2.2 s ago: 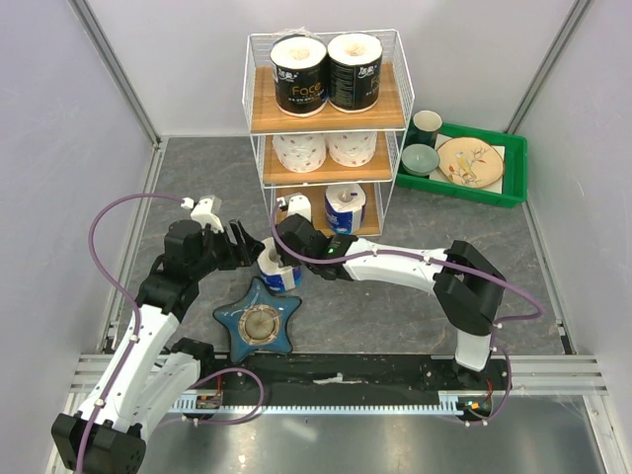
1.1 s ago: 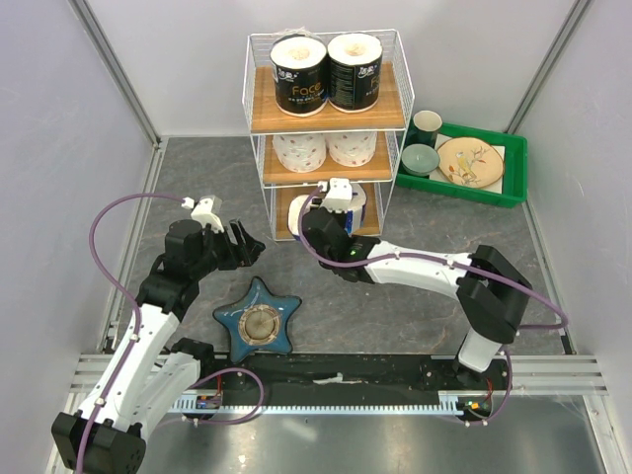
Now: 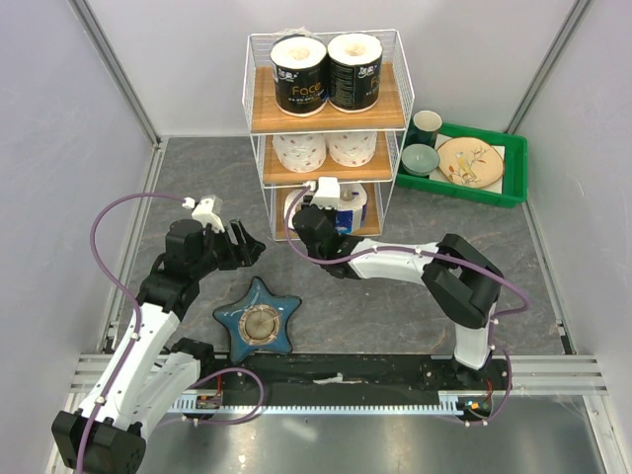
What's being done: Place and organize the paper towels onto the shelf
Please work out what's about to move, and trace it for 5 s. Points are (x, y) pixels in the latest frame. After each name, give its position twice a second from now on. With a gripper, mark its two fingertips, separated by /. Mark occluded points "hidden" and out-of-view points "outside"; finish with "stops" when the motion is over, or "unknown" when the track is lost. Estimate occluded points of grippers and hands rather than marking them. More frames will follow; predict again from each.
robot's left gripper: (241, 248)/(263, 245) (242, 248)/(263, 246) (242, 248)/(263, 246) (244, 245)/(263, 241) (281, 246)/(300, 247) (285, 240)/(303, 239) (293, 232)/(310, 232) (298, 229)/(314, 230) (303, 225)/(319, 226) (306, 223)/(322, 225) (297, 220)/(314, 221)
robot's right gripper: (313, 205)/(323, 206) (305, 198)/(329, 199) (323, 202)/(354, 204) (353, 234)/(383, 236) (358, 233)/(384, 236) (351, 232)/(372, 232) (347, 225)/(363, 224) (346, 219)/(360, 218) (345, 219)/(360, 217) (346, 218)/(360, 217) (358, 218)/(374, 217)

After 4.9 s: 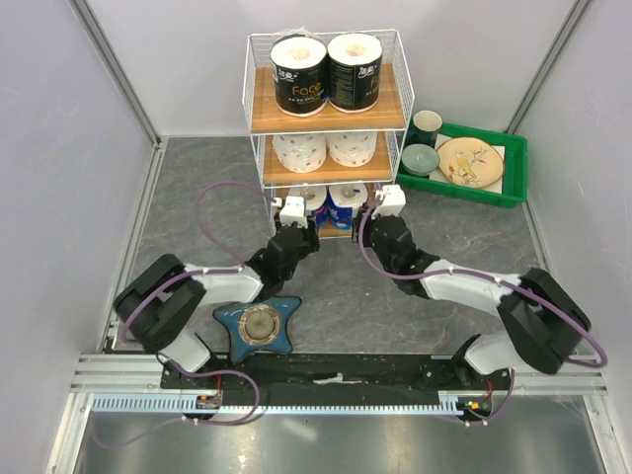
robot's left gripper: (300, 223)/(317, 225) (278, 226)/(296, 227) (266, 231)/(284, 231) (261, 232)/(280, 232) (260, 234)/(279, 234) (260, 234)/(279, 233) (259, 234)/(278, 234) stops
robot's right gripper: (354, 219)/(369, 218) (385, 210)/(410, 213) (384, 192)/(414, 194) (392, 164)/(414, 165) (391, 157)/(406, 158) (389, 157)/(399, 157) (394, 157)/(395, 157) (393, 162)/(394, 162) (388, 163)/(406, 161) (430, 170)/(453, 172) (447, 161)/(475, 177)

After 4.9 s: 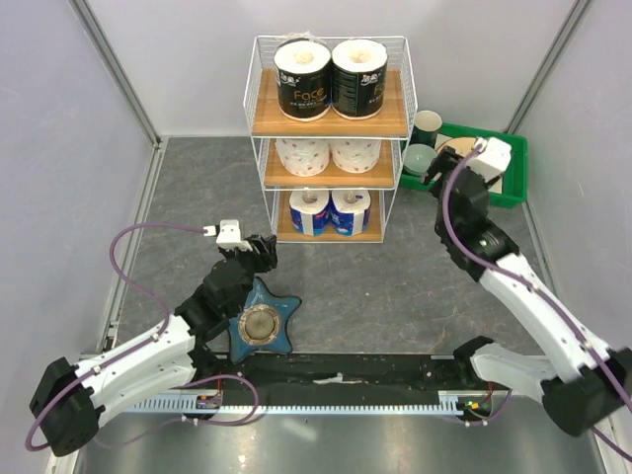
robot's right gripper: (438, 159)/(466, 173) (490, 136)/(516, 159) (458, 115)/(480, 124) (417, 117)/(438, 113) (399, 130)/(418, 124) (401, 127)/(421, 119) (396, 127)/(416, 117) (382, 133)/(400, 122) (383, 128)/(404, 117) (379, 127)/(399, 115) (383, 130)/(406, 119)

